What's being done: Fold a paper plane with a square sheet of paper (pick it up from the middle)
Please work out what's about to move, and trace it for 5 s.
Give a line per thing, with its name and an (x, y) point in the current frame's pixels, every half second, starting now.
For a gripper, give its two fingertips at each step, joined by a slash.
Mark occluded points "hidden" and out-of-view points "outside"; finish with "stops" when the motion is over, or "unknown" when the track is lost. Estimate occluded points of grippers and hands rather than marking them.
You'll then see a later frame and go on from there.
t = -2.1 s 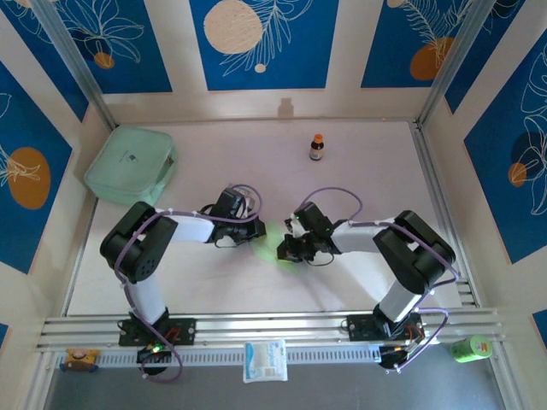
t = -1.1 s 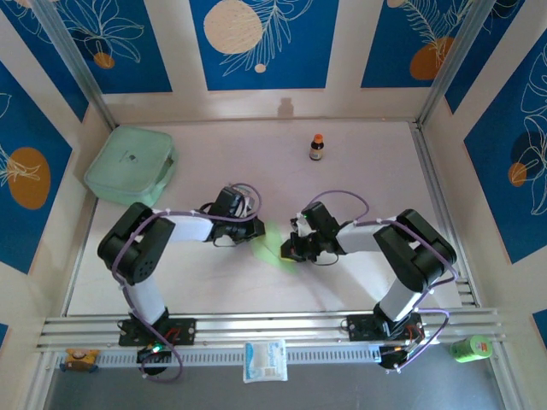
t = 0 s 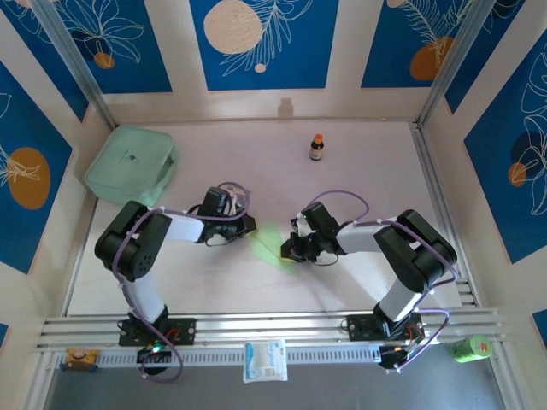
robot's left gripper: (256, 228)/(256, 227) (247, 224)/(248, 224) (268, 230)/(268, 229) (272, 241)/(273, 240) (271, 240)/(272, 240) stops
robot's right gripper: (282, 257)/(282, 257) (282, 256)/(282, 257) (282, 256)/(282, 257) (287, 261)/(287, 261) (302, 276)/(304, 277) (299, 276)/(305, 280) (298, 275)/(304, 279) (292, 270)/(297, 274) (290, 265)/(296, 269) (289, 259)/(294, 262) (291, 260)/(292, 261)

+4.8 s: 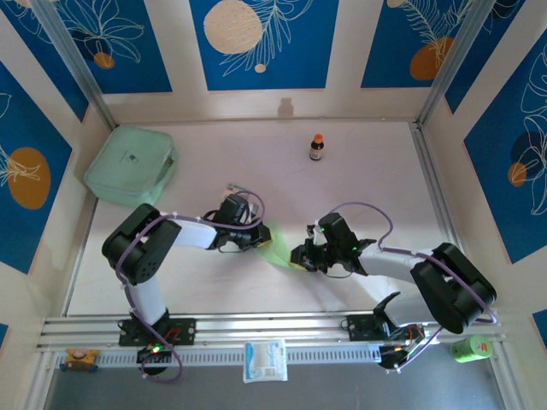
light green folded paper: (273, 247) (285, 236) (295, 230) (306, 224) (314, 221) (307, 232) (302, 236) stops
robot's left gripper: (270, 238)/(271, 238) (265, 223)/(273, 219) (228, 203)/(245, 202) (207, 214)/(234, 210) (201, 212)/(228, 207) (202, 214)/(229, 208) (208, 217)/(234, 212) (222, 218)/(239, 212) (226, 218)/(239, 212) (227, 221)/(240, 215) (249, 225)/(255, 222)
robot's right gripper: (290, 260)/(292, 261) (299, 250)/(299, 250) (323, 232)/(323, 232) (333, 232)/(333, 232) (323, 240)/(323, 239) (304, 255)/(306, 254) (289, 255)/(298, 251) (305, 244)/(307, 244) (300, 249)/(302, 250) (293, 250)/(295, 252) (304, 246)/(305, 247)

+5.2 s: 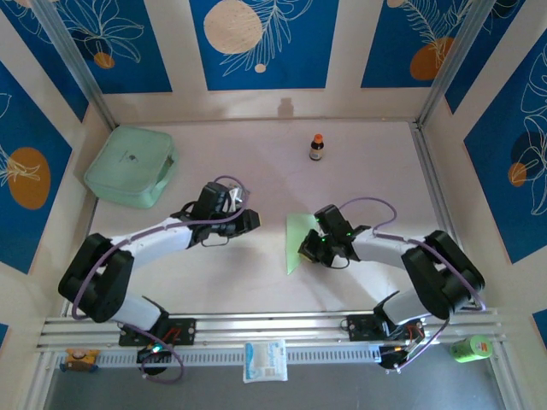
light green folded paper: (302, 238) (290, 238) stops
robot's left gripper: (255, 226)/(261, 223) (266, 227)/(270, 225) (281, 228)/(283, 227) (281, 236)/(283, 235) (280, 237)/(282, 236) (280, 237)/(282, 237) (280, 238)/(282, 237) (280, 238)/(282, 237) (280, 238)/(282, 237) (280, 239)/(281, 238) (276, 230)/(283, 228)
robot's right gripper: (302, 253)/(302, 253) (287, 251)/(288, 252) (301, 239)/(302, 240) (305, 243)/(309, 247) (301, 244)/(306, 249) (299, 238)/(304, 244) (298, 238)/(303, 243) (296, 234)/(300, 239) (294, 232)/(298, 236) (295, 235)/(299, 238) (297, 233)/(297, 234)

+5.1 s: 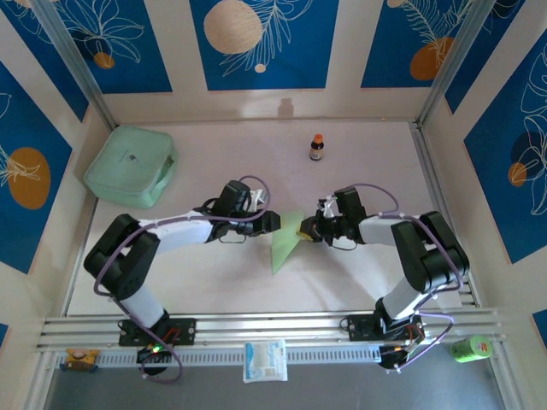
robot's left gripper: (275, 229)/(282, 227) (280, 251)/(292, 256) (278, 254)/(288, 262) (278, 254)/(284, 259) stops

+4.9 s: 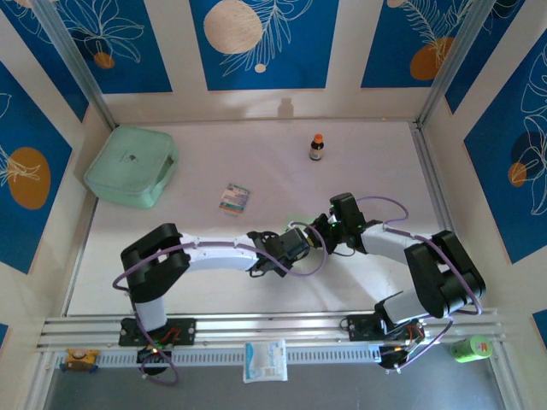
robot's right gripper: (304, 235)/(304, 236) (317, 225)/(323, 233) (324, 229)/(330, 237) (325, 235)/(331, 242) (313, 234)/(316, 237) (294, 239)/(295, 240) (288, 237)/(289, 237) (285, 233)/(286, 233) stops

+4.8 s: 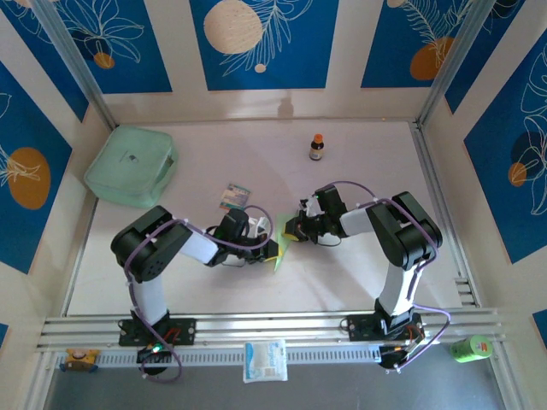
robot's left gripper: (280, 254)/(281, 253) (279, 257)/(280, 257) (279, 260)/(279, 260) (277, 262)/(278, 262) (276, 265)/(277, 265) (276, 267)/(276, 267) (274, 270)/(275, 270) (268, 281)/(268, 281) (282, 255)/(283, 255) (293, 248)/(293, 248) (288, 255)/(289, 255)

